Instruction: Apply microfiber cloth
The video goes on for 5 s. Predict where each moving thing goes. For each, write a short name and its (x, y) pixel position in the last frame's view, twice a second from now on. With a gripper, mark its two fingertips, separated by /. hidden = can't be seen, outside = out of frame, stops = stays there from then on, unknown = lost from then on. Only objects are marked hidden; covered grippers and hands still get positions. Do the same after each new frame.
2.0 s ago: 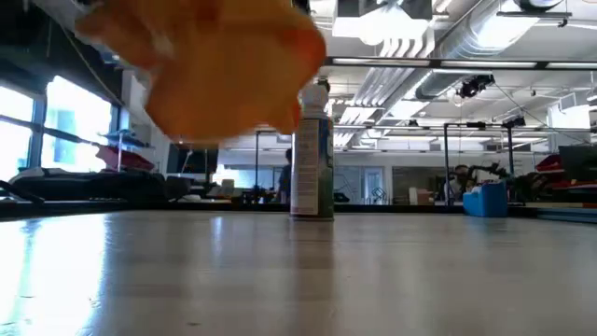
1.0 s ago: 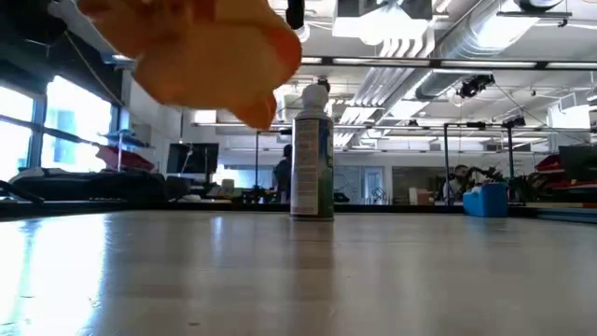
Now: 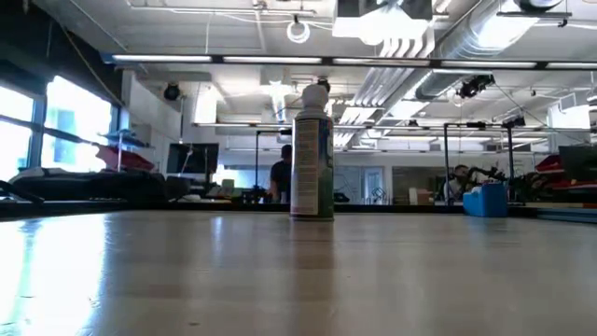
orange microfiber cloth: hidden hidden (138, 2) (154, 2) (145, 5) (167, 70) (182, 124) (189, 147) (187, 177) (187, 189) (187, 189)
black smartphone: hidden (188, 4) (194, 13) (201, 22) (202, 21) hidden (235, 13) (231, 28) hidden hidden (330, 3)
left gripper: outside outside outside outside outside (166, 27)/(166, 36) (173, 74)/(173, 82) (192, 86)/(189, 102) (200, 68)/(197, 105) (218, 24)/(231, 43) (245, 0)/(264, 36)

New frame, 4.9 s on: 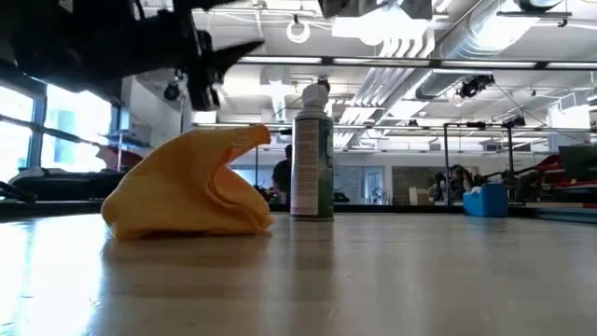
orange microfiber cloth: (187, 189) (187, 189) (187, 189) (187, 189) (187, 189) (187, 189) (187, 189) (181, 207) (144, 128) (135, 86) (122, 63)
black smartphone: (331, 3) (325, 6) (322, 4) (322, 4) (311, 1) (232, 11) (154, 59) (136, 105) (132, 114) (132, 109) (153, 92)
left gripper: (244, 0)/(265, 42) (248, 0)/(258, 14) (247, 0)/(250, 0) (239, 0)/(244, 0) (242, 0)/(244, 0) (224, 0)/(227, 10) (184, 39)/(182, 51) (169, 87)/(164, 99) (160, 94)/(156, 107) (162, 90)/(158, 102) (171, 69)/(168, 81)
right gripper: outside outside outside outside outside outside (201, 96)/(213, 103) (180, 191)/(193, 192) (157, 97)/(165, 102) (141, 64)/(147, 69) (131, 44)/(136, 49)

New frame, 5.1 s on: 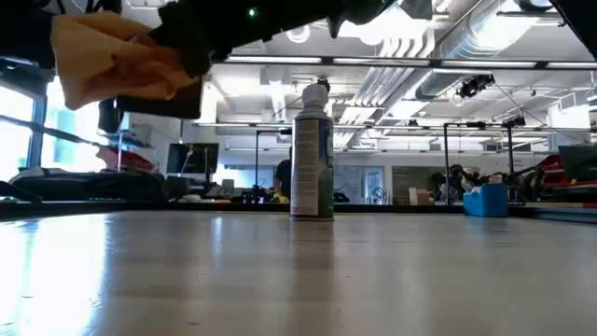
orange microfiber cloth: (119, 59) (203, 49) (199, 61) (157, 121) (138, 142) (101, 123) (94, 128) (87, 106) (77, 117) (76, 78) (74, 107)
black smartphone: (159, 89) (149, 26) (149, 49) hidden hidden hidden hidden hidden hidden hidden hidden
left gripper: (173, 63)/(171, 76) (179, 11)/(177, 22) (166, 16)/(164, 28) (154, 23)/(152, 35) (149, 33)/(147, 44) (135, 23)/(133, 35) (118, 19)/(117, 30) outside outside outside outside
right gripper: (129, 39)/(134, 45) (229, 39)/(233, 47) (204, 3)/(210, 4) (154, 17)/(159, 24) (151, 33)/(156, 40) (142, 28)/(147, 35) (120, 26)/(126, 33) (107, 5)/(112, 6) (99, 0)/(104, 4) (105, 0)/(110, 1) (111, 0)/(116, 2)

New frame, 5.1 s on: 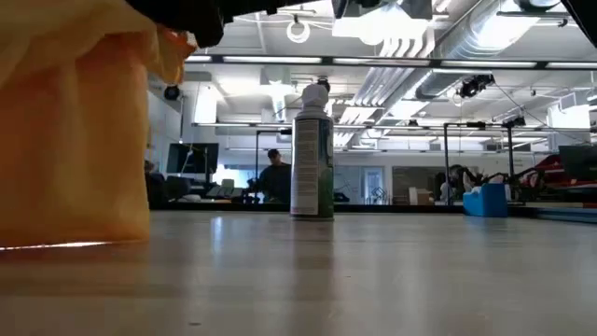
orange microfiber cloth: (73, 117) (67, 96) (75, 62) (83, 104) (76, 104) (69, 103) (68, 99) (90, 82) (35, 45) (104, 159) (140, 201)
left gripper: outside outside outside outside outside outside (99, 12)/(99, 24) (103, 0)/(103, 11) outside outside (117, 0)/(117, 9)
right gripper: (112, 0)/(118, 3) (107, 0)/(112, 0) outside (103, 0)/(108, 0) outside outside outside (131, 0)/(136, 0) outside (168, 77)/(173, 82) (221, 159)/(229, 163)

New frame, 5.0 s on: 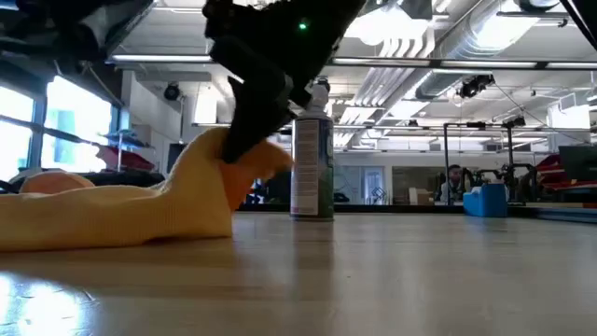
orange microfiber cloth: (140, 201) (157, 203) (159, 203) (159, 203) (159, 203) (159, 203) (159, 203) (160, 205) (162, 206) (159, 167) (170, 116)
black smartphone: (107, 19) hidden hidden hidden hidden hidden (330, 45) (343, 75) (365, 126) (337, 147) (280, 118)
left gripper: (117, 0)/(117, 9) outside outside outside outside outside (185, 110)/(177, 116) (186, 137)/(179, 143) (188, 181)/(182, 190) (212, 128)/(208, 137) (250, 62)/(246, 71)
right gripper: (221, 159)/(229, 163) (203, 75)/(211, 79) outside outside outside outside (375, 63)/(377, 58) (392, 95)/(393, 89) (420, 147)/(420, 140) (368, 179)/(367, 169) (279, 166)/(274, 155)

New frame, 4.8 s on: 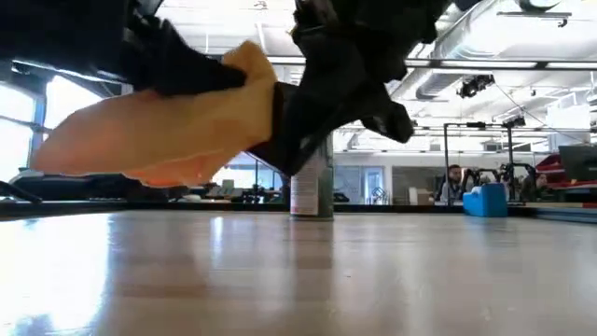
orange microfiber cloth: (166, 126) (175, 101) (144, 94) (113, 87) (100, 58) (132, 76) (129, 86) (115, 91) (103, 74) (132, 66) (156, 52)
black smartphone: (285, 126) (272, 105) (257, 84) (241, 62) (238, 58) (240, 65) (231, 42) (219, 11) (233, 31) (245, 46) (244, 43)
left gripper: (246, 76)/(243, 84) (256, 42)/(250, 50) (222, 32)/(217, 40) (189, 22)/(184, 30) (163, 4)/(161, 7) (211, 13)/(206, 20) (196, 26)/(190, 35) (160, 38)/(155, 48) (139, 13)/(135, 18) (171, 3)/(166, 9) (199, 2)/(194, 6)
right gripper: (287, 174)/(282, 162) (267, 154)/(261, 143) (252, 113)/(249, 102) (236, 72)/(237, 61) (236, 66)/(234, 55) (231, 82)/(230, 71) (222, 57)/(221, 46) (212, 21)/(212, 10) (236, 40)/(235, 29) (247, 54)/(246, 43) (238, 56)/(237, 45)

